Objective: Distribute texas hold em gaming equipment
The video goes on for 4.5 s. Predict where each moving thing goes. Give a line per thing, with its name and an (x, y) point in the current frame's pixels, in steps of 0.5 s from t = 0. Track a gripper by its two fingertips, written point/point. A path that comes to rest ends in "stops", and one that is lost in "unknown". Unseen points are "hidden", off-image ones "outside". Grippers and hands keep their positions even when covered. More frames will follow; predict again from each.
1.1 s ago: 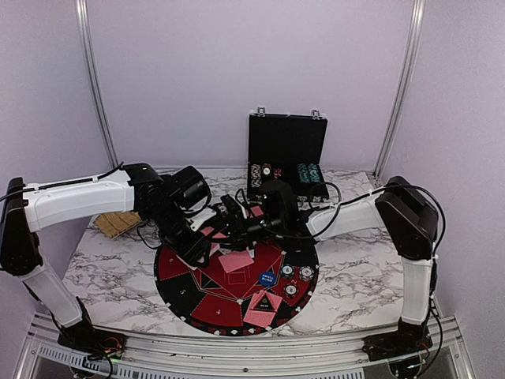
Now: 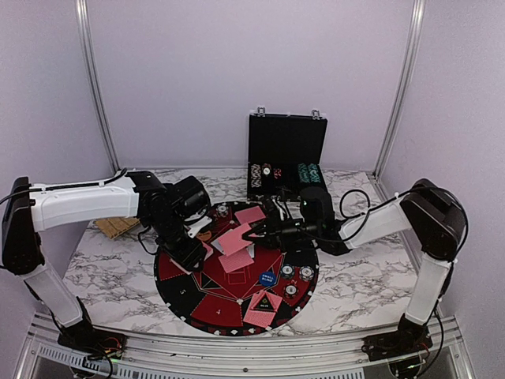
red-backed playing card: (234, 239) (236, 255) (232, 265) (236, 270) stops
deck of red-backed cards: (192, 257) (183, 257) (183, 257) (182, 257) (183, 257) (182, 261) (179, 274) (182, 276) (184, 276) (186, 276)
left gripper: (199, 267)/(184, 255) (190, 268)/(175, 256) (190, 268)/(175, 256) (189, 268)/(174, 256) (190, 267)/(175, 256) (190, 270)/(173, 259) (190, 279)/(165, 273) (189, 256)/(171, 249) (185, 225)/(177, 216) (182, 198)/(182, 187)
right gripper: (242, 235)/(243, 238) (241, 250)/(241, 253) (234, 259)/(235, 262) (235, 262)/(238, 266) (238, 258)/(244, 264) (245, 234)/(253, 244) (268, 206)/(273, 218) (279, 198)/(283, 210) (290, 192)/(293, 203) (300, 186)/(302, 197)

